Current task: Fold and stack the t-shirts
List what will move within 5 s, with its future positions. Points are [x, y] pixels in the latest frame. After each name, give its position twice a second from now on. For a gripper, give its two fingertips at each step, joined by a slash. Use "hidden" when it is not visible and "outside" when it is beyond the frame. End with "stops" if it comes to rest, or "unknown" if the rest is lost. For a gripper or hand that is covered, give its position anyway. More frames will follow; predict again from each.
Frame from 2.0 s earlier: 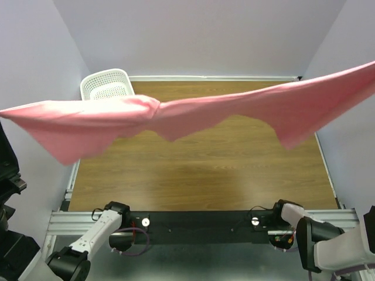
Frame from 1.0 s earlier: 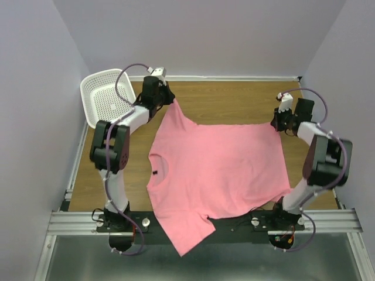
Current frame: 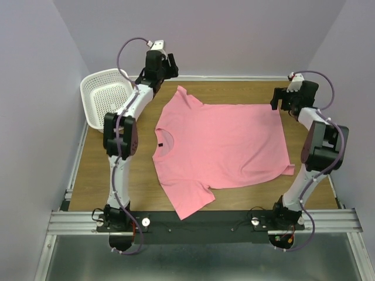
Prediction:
pink t-shirt: [216, 147] [216, 147] [216, 147] [216, 147] [216, 147] [205, 173] stops
robot's left gripper: [165, 70]/[176, 68] [161, 126]/[172, 125] [181, 171]/[190, 170] [139, 145]/[146, 143] [139, 149]/[148, 147] [138, 146]/[148, 143] [144, 125]/[157, 120] [155, 107]/[164, 106] [152, 112]/[158, 113] [150, 114]/[156, 115] [155, 115]/[158, 116]
robot's right gripper: [271, 103]/[287, 101] [254, 156]/[259, 147] [243, 185]/[241, 168] [192, 200]/[185, 185] [178, 192]/[177, 189] [182, 227]/[181, 225] [207, 157]/[208, 139] [254, 129]/[256, 128] [256, 127]/[258, 125] stops

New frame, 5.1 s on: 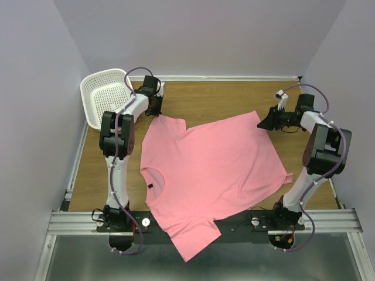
pink t-shirt: [205, 174] [205, 174] [205, 174] [205, 174] [205, 174] [205, 174] [205, 174] [205, 174] [206, 155] [209, 107] [190, 143]
robot's left gripper: [157, 116]/[157, 116] [157, 116]/[157, 116] [159, 116]/[159, 116] [160, 116]/[160, 116] [160, 113]/[160, 113] [160, 113]/[160, 113] [160, 113]/[160, 113] [161, 113]/[161, 113] [159, 90]/[159, 90] [105, 51]/[105, 51] [34, 72]/[34, 72]
robot's right gripper: [257, 126]/[260, 124] [261, 109]/[265, 109] [252, 112]/[256, 112] [254, 114]/[254, 114] [251, 114]/[254, 115] [252, 113]/[256, 113] [252, 113]/[255, 113] [253, 113]/[253, 113] [270, 104]/[270, 104] [328, 41]/[328, 41] outside

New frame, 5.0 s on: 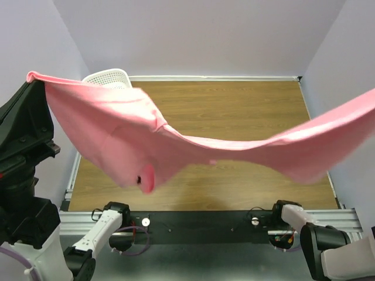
pink t-shirt: [190, 143] [206, 165] [202, 156] [201, 151] [203, 147] [203, 145] [203, 145] [203, 145] [203, 146] stops
robot's left gripper: [34, 72]/[34, 72] [151, 67]/[151, 67] [172, 91]/[172, 91] [170, 73]/[170, 73] [168, 84]/[168, 84] [167, 85]/[167, 85] [163, 91]/[163, 91] [157, 89]/[157, 89] [156, 93]/[156, 93] [157, 96]/[157, 96] [156, 99]/[156, 99]
robot's right gripper: outside [296, 88]/[296, 88] [264, 115]/[264, 115] [268, 101]/[268, 101] [274, 104]/[274, 104] [273, 109]/[273, 109] [276, 109]/[276, 109] [278, 110]/[278, 110] [278, 110]/[278, 110] stops

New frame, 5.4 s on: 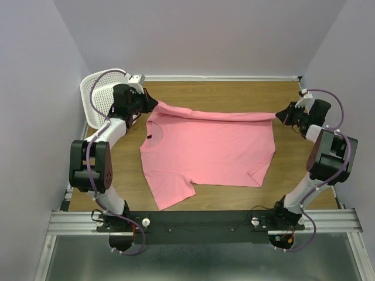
robot's left gripper: [157, 101]/[157, 101] [158, 108]/[158, 108] [160, 112]/[160, 112] [160, 116]/[160, 116] [152, 111]/[162, 114] [164, 117]/[172, 119] [167, 121]/[175, 124] [170, 124]/[173, 125] [172, 125]/[172, 125] [177, 128]/[177, 128] [165, 126]/[176, 131]
robot's right gripper: [277, 114]/[277, 114] [276, 119]/[285, 119] [277, 117]/[286, 117] [277, 118]/[286, 118] [275, 119]/[284, 119] [274, 120]/[283, 119] [273, 122]/[281, 121] stops

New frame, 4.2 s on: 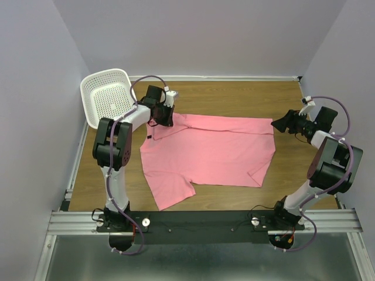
pink t-shirt: [203, 152] [203, 152] [203, 152] [203, 152] [204, 151] [211, 148] [219, 144] [220, 143] [220, 143] [223, 143] [224, 143]
robot's left gripper: [173, 125]/[173, 125] [177, 143]/[181, 144] [148, 114]/[165, 117] [136, 130]/[152, 129] [137, 129]/[153, 128] [153, 114]/[164, 111] [162, 104]/[172, 100] [165, 105]/[172, 102] [169, 105]/[169, 105] [165, 110]/[165, 110] [162, 103]/[166, 101]
robot's right gripper: [272, 123]/[280, 122] [272, 123]/[281, 123] [273, 123]/[282, 123] [271, 123]/[280, 125] [269, 123]/[269, 123] [277, 114]/[277, 114] [280, 110]/[280, 110] [280, 109]/[280, 109] [280, 109]/[280, 109] [285, 110]/[285, 110] [282, 108]/[290, 109]

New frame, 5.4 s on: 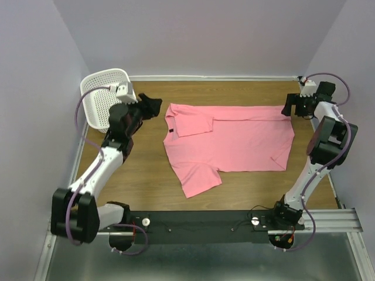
pink t-shirt: [224, 143] [224, 143] [223, 143] [216, 143] [211, 143] stops
robot's left gripper: [150, 102]/[161, 100] [161, 152]/[169, 149] [171, 146]/[171, 146] [158, 140]/[158, 139] [142, 130]/[155, 127] [146, 138]/[159, 136] [149, 141]/[161, 139] [156, 153]/[165, 150] [158, 160]/[167, 157] stops
robot's right gripper: [282, 113]/[297, 112] [262, 158]/[269, 145] [254, 155]/[262, 143] [259, 156]/[268, 142] [265, 174]/[264, 156] [259, 167]/[256, 156] [256, 165]/[254, 159] [257, 162]/[257, 162] stops

